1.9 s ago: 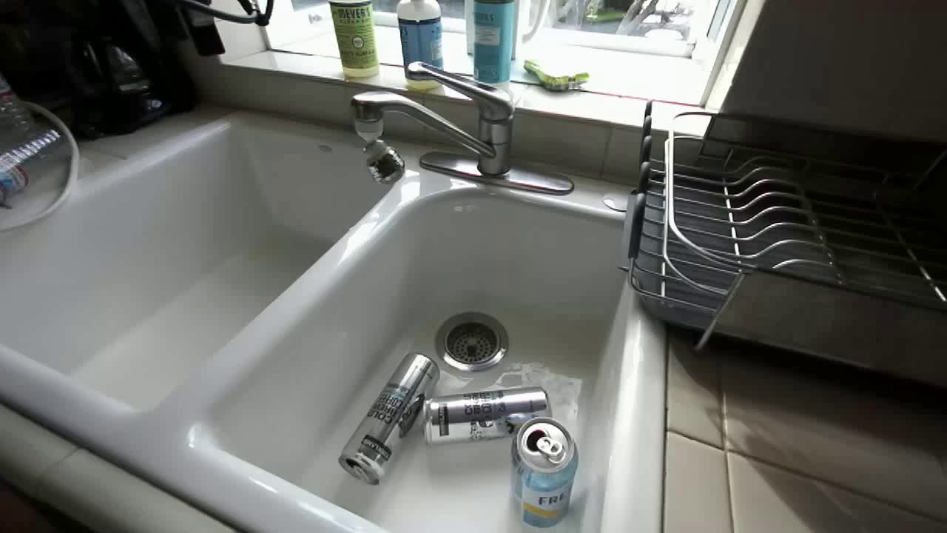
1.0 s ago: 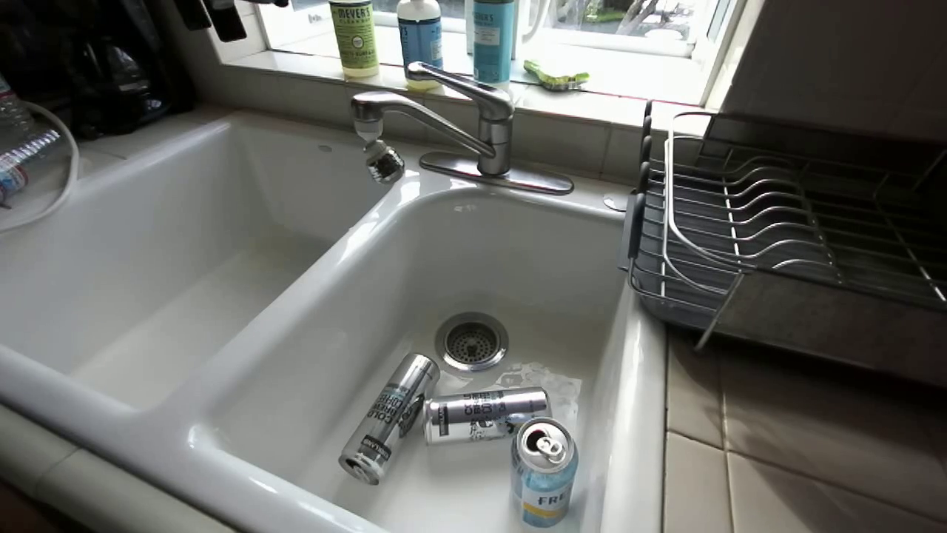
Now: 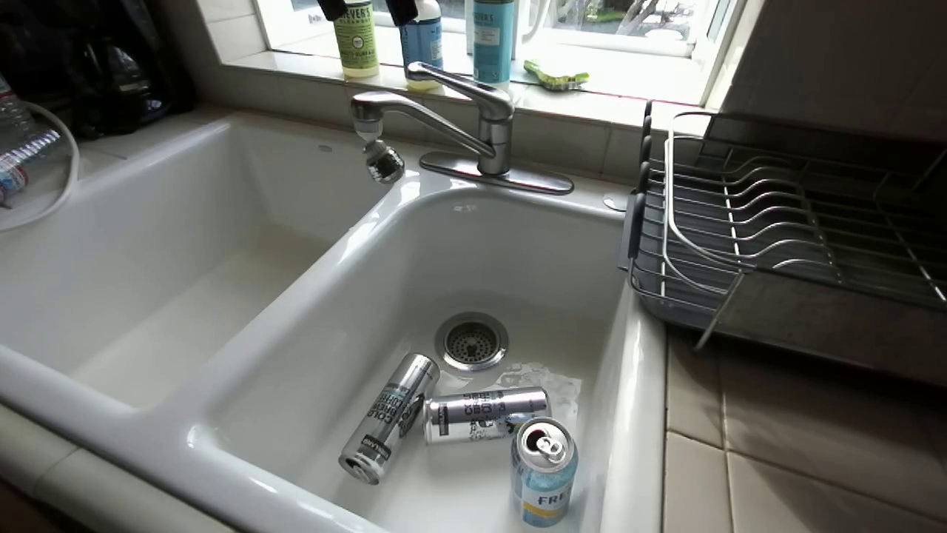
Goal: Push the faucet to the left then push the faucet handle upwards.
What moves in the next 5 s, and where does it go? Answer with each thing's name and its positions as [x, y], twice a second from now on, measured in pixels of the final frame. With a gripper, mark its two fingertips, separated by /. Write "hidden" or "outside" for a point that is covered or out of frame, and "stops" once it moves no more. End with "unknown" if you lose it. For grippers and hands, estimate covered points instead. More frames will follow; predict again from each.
chrome faucet spout: [411, 121] [411, 121] [411, 121] [402, 116] [390, 109] [382, 102] [378, 97] stops
black robot gripper: [336, 18]/[405, 22] [329, 71]/[399, 80] [325, 104]/[394, 115] [312, 98]/[377, 112] [294, 86]/[351, 102] [283, 68]/[329, 88] [281, 53]/[317, 80] [274, 31]/[305, 54] [265, 7]/[293, 21] [281, 2]/[311, 8] [307, 4]/[339, 3]

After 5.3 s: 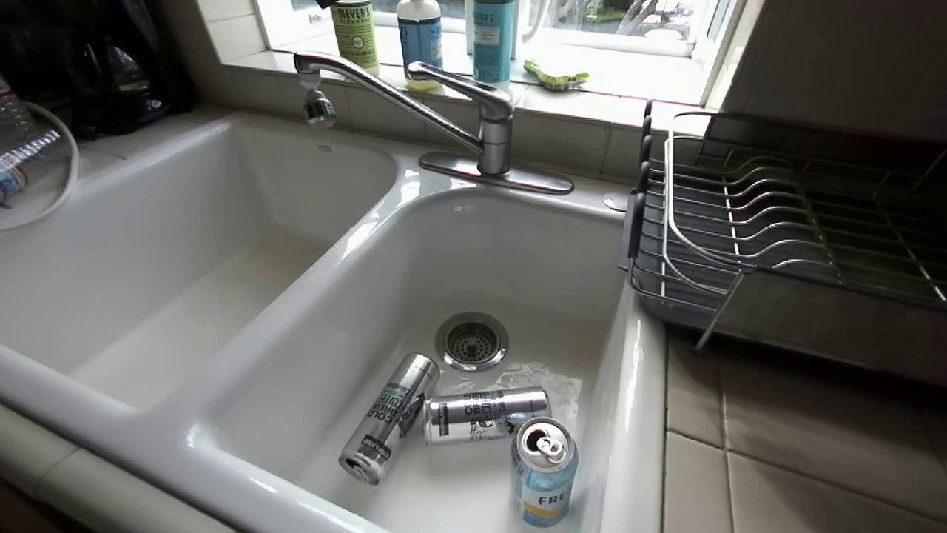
chrome faucet handle: [466, 89] [466, 89] [466, 89] [467, 88] [468, 86] [469, 84] [473, 81] [475, 78] stops
black robot gripper: [324, 6]/[358, 0] [351, 32]/[397, 11] [378, 58]/[437, 22] [400, 77]/[466, 30] [411, 80]/[475, 30] [422, 83]/[485, 30] [432, 74]/[495, 18] [439, 66]/[502, 10] [444, 59]/[507, 5] [448, 55]/[510, 1] [445, 51]/[503, 0]

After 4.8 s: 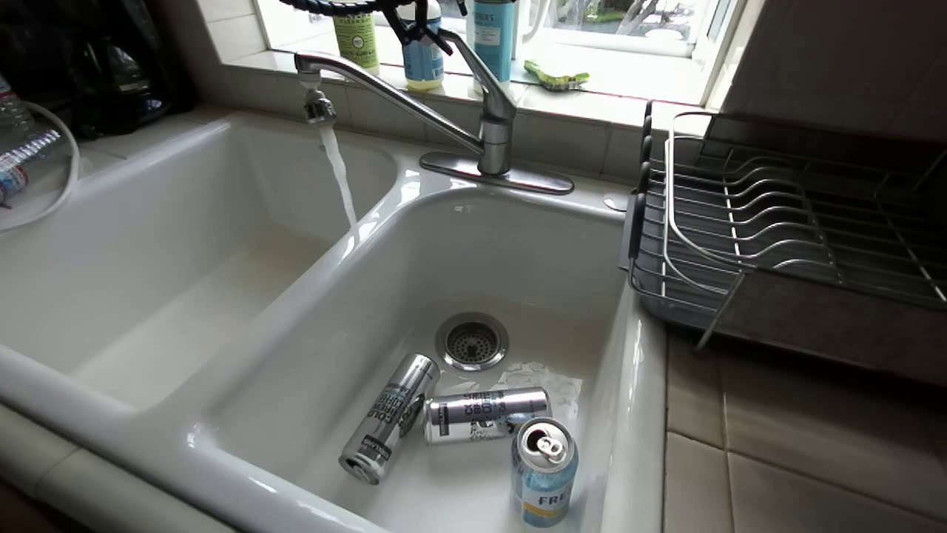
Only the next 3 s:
black robot gripper: [450, 53]/[511, 0] [437, 46]/[492, 0] [425, 39]/[473, 0] [388, 31]/[456, 2] [351, 22]/[425, 2] [317, 12]/[389, 1] [283, 3]/[353, 0]

